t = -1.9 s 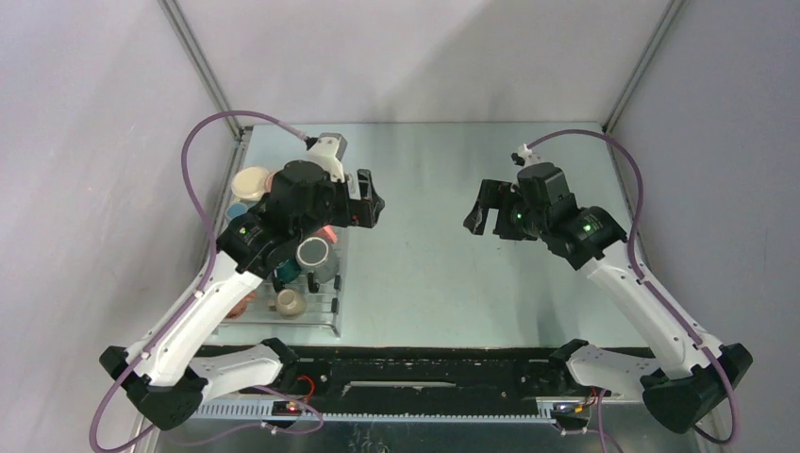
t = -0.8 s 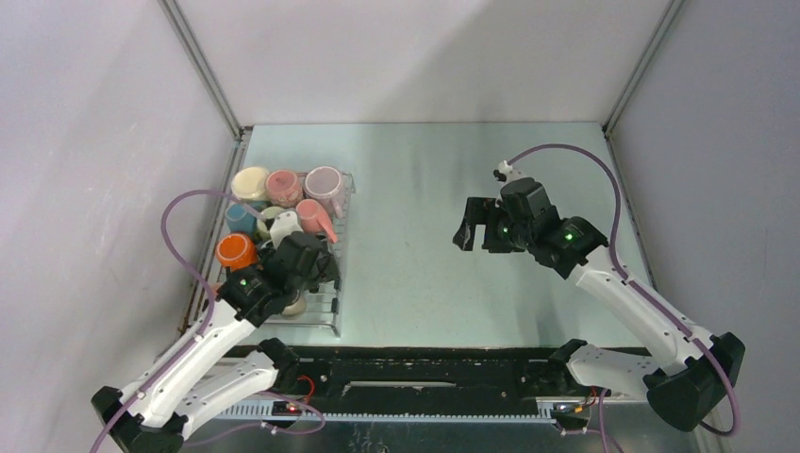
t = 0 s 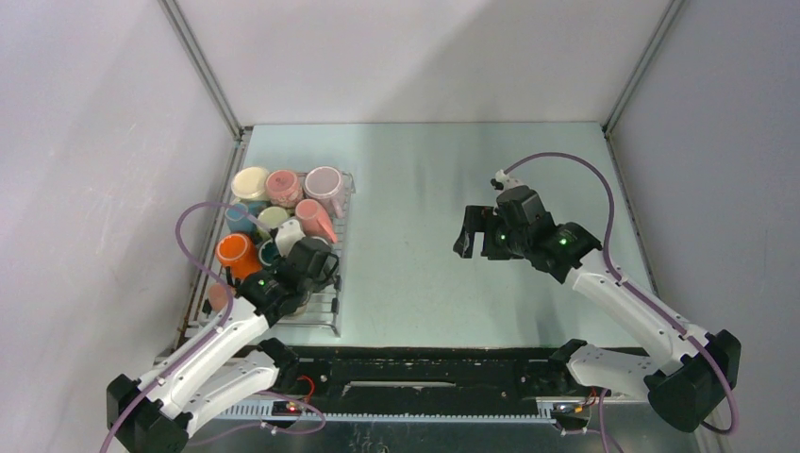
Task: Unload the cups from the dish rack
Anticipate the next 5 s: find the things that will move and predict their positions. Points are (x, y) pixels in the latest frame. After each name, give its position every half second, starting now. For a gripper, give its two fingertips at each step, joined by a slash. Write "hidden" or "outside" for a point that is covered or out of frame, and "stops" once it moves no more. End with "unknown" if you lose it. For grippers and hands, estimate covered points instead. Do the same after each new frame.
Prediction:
dark grey mug: (318, 259) (318, 259) (318, 259) (318, 259) (318, 259) (321, 243) (358, 214) (405, 183) (431, 173) (443, 182) (457, 195)
robot's left gripper: (309, 276)/(326, 268) (314, 277)/(331, 271) (313, 283)/(327, 278) (315, 280)/(319, 279) (313, 279)/(317, 278) (314, 262)/(318, 262) (352, 237)/(355, 236) (406, 208)/(409, 208) (433, 201)/(435, 200) (445, 211)/(446, 210) (439, 223)/(451, 213)
robot's right gripper: (456, 247)/(489, 247) (452, 248)/(486, 248) (452, 252)/(486, 252) (450, 254)/(483, 253) (447, 253)/(481, 252) (442, 249)/(474, 250) (432, 223)/(457, 228) (434, 192)/(447, 198) (434, 183)/(439, 188) (438, 180)/(438, 180) (447, 189)/(448, 190)

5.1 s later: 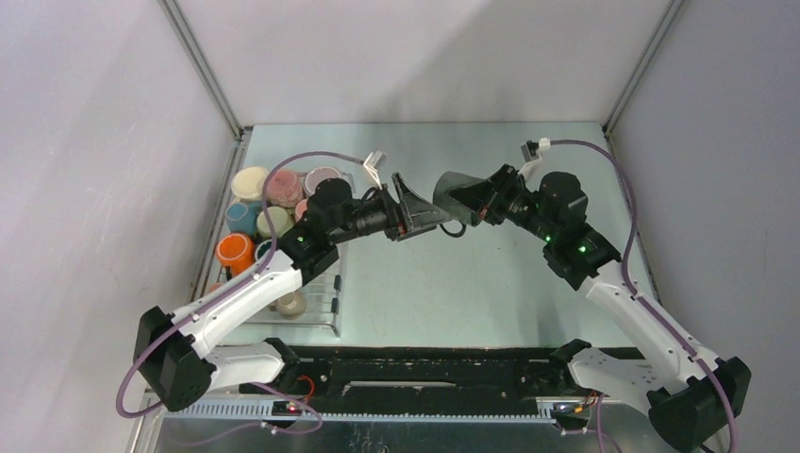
dark grey mug: (460, 199) (499, 204) (552, 203) (559, 198) stops
robot's left gripper: (437, 225)/(450, 216) (407, 237)/(431, 236) (385, 242)/(413, 248) (378, 249)/(406, 259) (374, 254)/(402, 265) (371, 254)/(400, 264) (357, 245)/(388, 253) (319, 235)/(355, 224) (312, 244)/(337, 227) (317, 239)/(333, 225) (325, 235)/(336, 226)
robot's right gripper: (450, 192)/(451, 193) (486, 198)/(488, 199) (541, 199)/(543, 200) (546, 196)/(548, 196) (544, 196)/(546, 196) (537, 192)/(555, 199) (540, 166)/(572, 178) (492, 188)/(528, 196) (461, 221)/(497, 221) (465, 228)/(501, 228) (465, 237)/(502, 237)

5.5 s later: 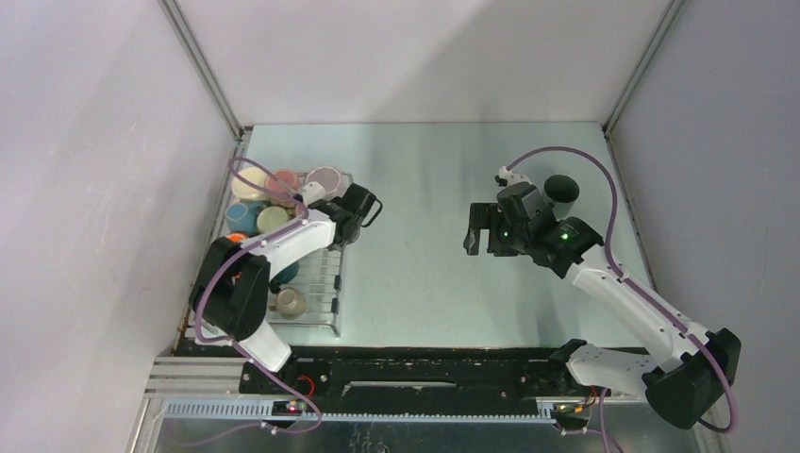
salmon mug with cream interior: hidden hidden hidden hidden (375, 188) (424, 256) (500, 265) (544, 285) (544, 285) (540, 283) (507, 276)
robot's left gripper: (328, 237)/(331, 235) (329, 240)/(330, 239) (332, 241)/(333, 240) (336, 241)/(337, 241) (378, 214)/(379, 213) (426, 196)/(426, 196) (429, 214)/(429, 214) (438, 261)/(460, 262) (441, 262)/(466, 265) (445, 264)/(470, 268) (455, 257)/(477, 263)
robot's right gripper: (466, 244)/(502, 243) (464, 245)/(499, 245) (456, 242)/(491, 242) (447, 227)/(477, 233) (445, 196)/(465, 208) (450, 178)/(458, 191) (463, 206)/(482, 224) (505, 240)/(536, 257) (544, 265)/(573, 291) (534, 265)/(560, 288) (493, 257)/(516, 278)

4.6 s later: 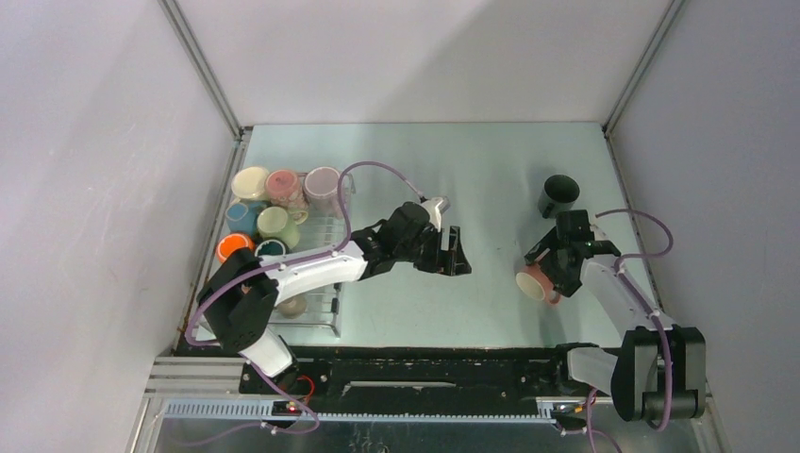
salmon mug with cream interior: (539, 283) (495, 273) (483, 267) (479, 261) (480, 251) (490, 227) (500, 215) stops
robot's left gripper: (445, 265)/(470, 269) (455, 256)/(475, 263) (454, 263)/(471, 270) (466, 254)/(469, 255) (463, 247)/(463, 247) (477, 218)/(477, 218) (483, 212)/(483, 212) (480, 210)/(484, 211) (484, 197)/(500, 199) (439, 165)/(473, 167) (345, 203)/(380, 197)
robot's right gripper: (529, 264)/(553, 287) (482, 256)/(504, 277) (470, 250)/(491, 272) (471, 241)/(491, 264) (488, 205)/(513, 229) (543, 188)/(570, 215) (553, 200)/(583, 226) (546, 204)/(577, 229) (545, 206)/(576, 230) (532, 209)/(565, 229) (498, 214)/(534, 226)

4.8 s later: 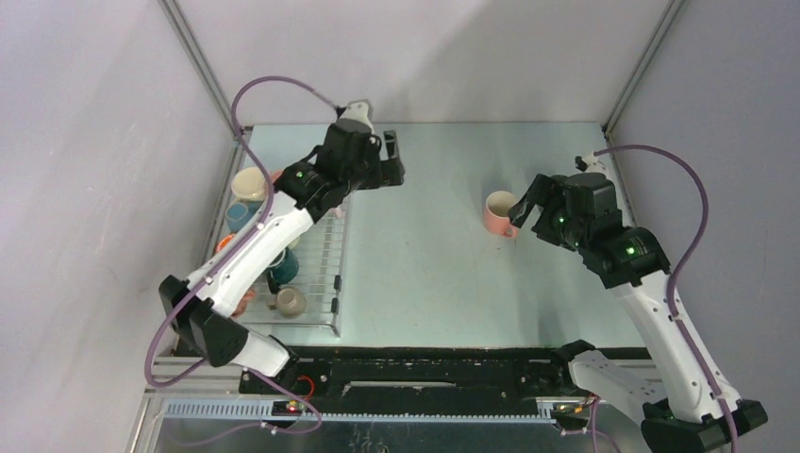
pale lilac-pink mug: (325, 189) hidden hidden hidden hidden hidden hidden hidden hidden (348, 191) (369, 187)
robot's left gripper: (368, 172)/(403, 169) (327, 212)/(358, 198) (325, 216)/(346, 204) (329, 212)/(344, 203) (330, 211)/(342, 203) (327, 213)/(339, 205) (334, 208)/(338, 206) (333, 207)/(337, 205) (332, 205)/(336, 203) (347, 207)/(351, 206) (366, 207)/(370, 206)
robot's right gripper: (511, 212)/(546, 227) (489, 221)/(524, 231) (485, 225)/(520, 233) (483, 234)/(518, 241) (480, 239)/(515, 246) (475, 243)/(509, 249) (472, 242)/(506, 248) (465, 240)/(498, 246) (453, 231)/(484, 238) (434, 214)/(459, 224) (411, 196)/(428, 210)

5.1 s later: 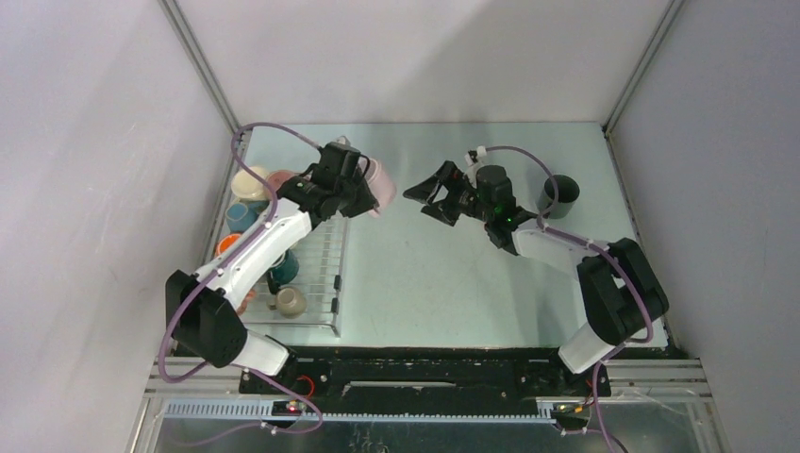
pale lilac-pink mug: (374, 186) (391, 182) (402, 175) (413, 175) (431, 195) (494, 224) (567, 252) (589, 249) (591, 244) stops
robot's left gripper: (373, 205)/(377, 203) (392, 200)/(395, 198) (405, 194)/(408, 191) (411, 193)/(413, 189) (397, 218)/(413, 199) (393, 238)/(417, 233) (396, 243)/(423, 246) (395, 245)/(422, 250) stops
robot's right gripper: (405, 193)/(421, 208) (399, 176)/(407, 189) (405, 166)/(405, 176) (409, 163)/(409, 164) (420, 183)/(421, 184) (483, 213)/(485, 214) (557, 239)/(560, 241) (576, 234)/(578, 236) (577, 231)/(579, 233) (579, 228)/(583, 232) (582, 220)/(590, 228)

